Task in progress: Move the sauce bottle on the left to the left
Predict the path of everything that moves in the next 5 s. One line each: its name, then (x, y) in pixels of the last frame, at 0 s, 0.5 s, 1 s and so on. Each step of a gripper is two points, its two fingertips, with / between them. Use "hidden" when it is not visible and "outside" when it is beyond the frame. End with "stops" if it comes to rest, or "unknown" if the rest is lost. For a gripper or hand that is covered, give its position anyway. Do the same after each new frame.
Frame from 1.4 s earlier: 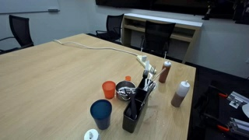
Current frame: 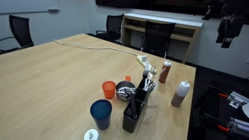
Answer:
gripper: (218, 43)/(224, 47) (218, 45)/(224, 51) (210, 47)/(215, 54) (200, 55)/(206, 63) (198, 59)/(205, 68) (195, 61)/(201, 70) (191, 69)/(196, 77) (191, 73)/(197, 81) (192, 77)/(198, 86) (186, 83)/(192, 93) (178, 82)/(183, 92)

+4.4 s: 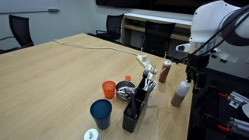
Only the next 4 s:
translucent squeeze bottle with brown sauce: (180, 95) (180, 94) (179, 94) (179, 94) (180, 92) (183, 96) (181, 113) (172, 122) (168, 123)
gripper: (188, 83)/(195, 92) (179, 82)/(184, 92) (177, 85)/(180, 91) (176, 86)/(179, 92) (178, 83)/(180, 89) (177, 85)/(181, 91) (176, 104)/(183, 113) (165, 114)/(172, 124) (158, 119)/(164, 129)

